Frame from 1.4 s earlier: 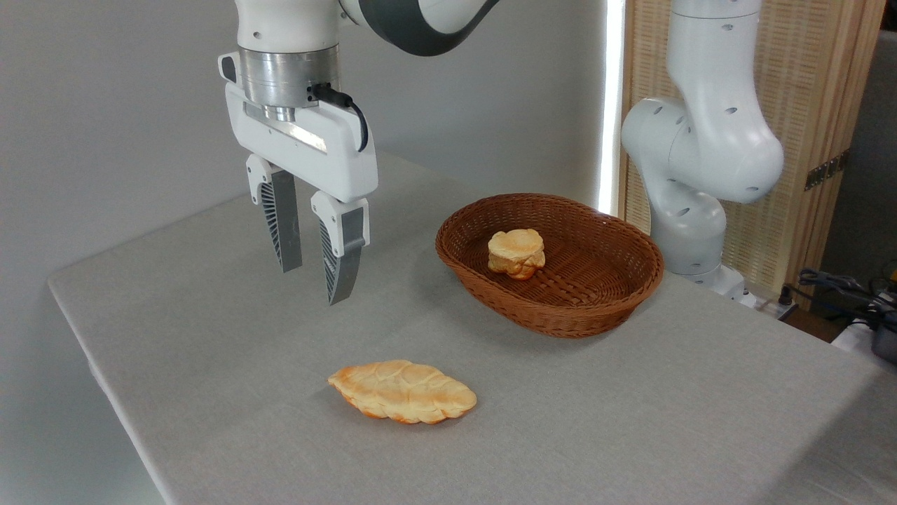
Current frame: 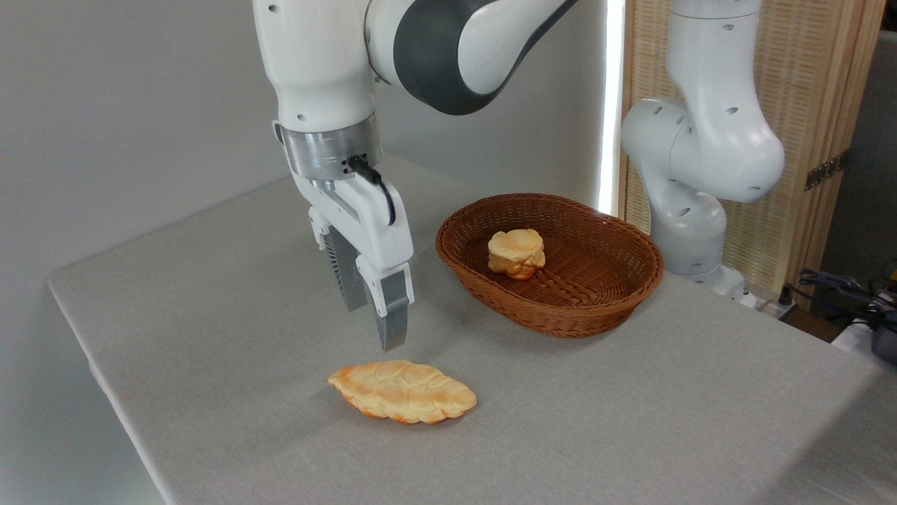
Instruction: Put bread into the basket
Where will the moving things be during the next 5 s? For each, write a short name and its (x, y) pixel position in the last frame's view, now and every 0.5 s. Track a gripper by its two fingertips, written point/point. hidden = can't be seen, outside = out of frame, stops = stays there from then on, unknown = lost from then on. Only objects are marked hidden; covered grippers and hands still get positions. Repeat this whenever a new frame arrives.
long leaf-shaped bread: (402, 391) (402, 391) (402, 391) (402, 390) (402, 391) (390, 364) (390, 291) (446, 238) (504, 236) (528, 256) (541, 272)
white gripper with gray fingers: (355, 309)/(394, 348) (385, 337)/(392, 385) (405, 357)/(391, 410) (409, 367)/(390, 417) (408, 375)/(391, 416) (392, 350)/(384, 379) (384, 278)/(394, 302) (432, 227)/(460, 245) (487, 225)/(520, 244) (499, 234)/(538, 257) (463, 230)/(506, 259)

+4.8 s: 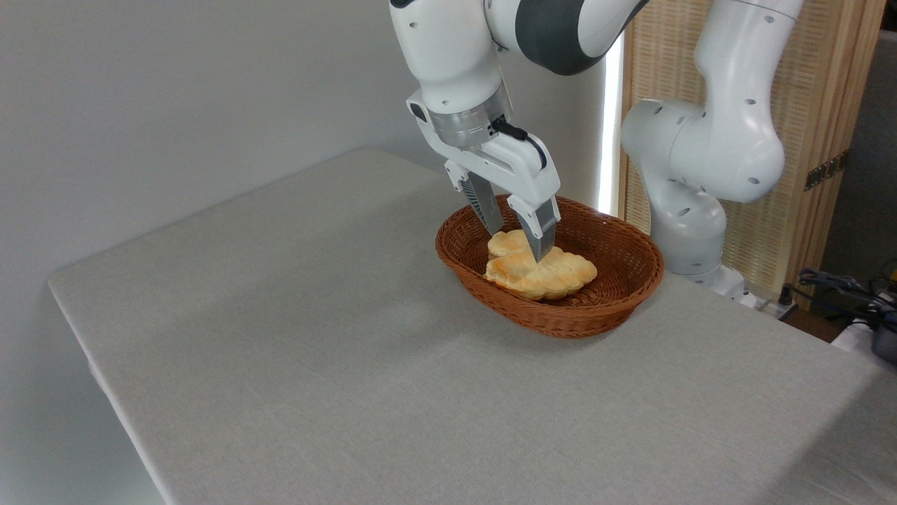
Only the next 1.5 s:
white gripper with gray fingers: (496, 233)/(541, 260) (412, 227)/(454, 259) (336, 242)/(379, 276) (313, 251)/(357, 283)

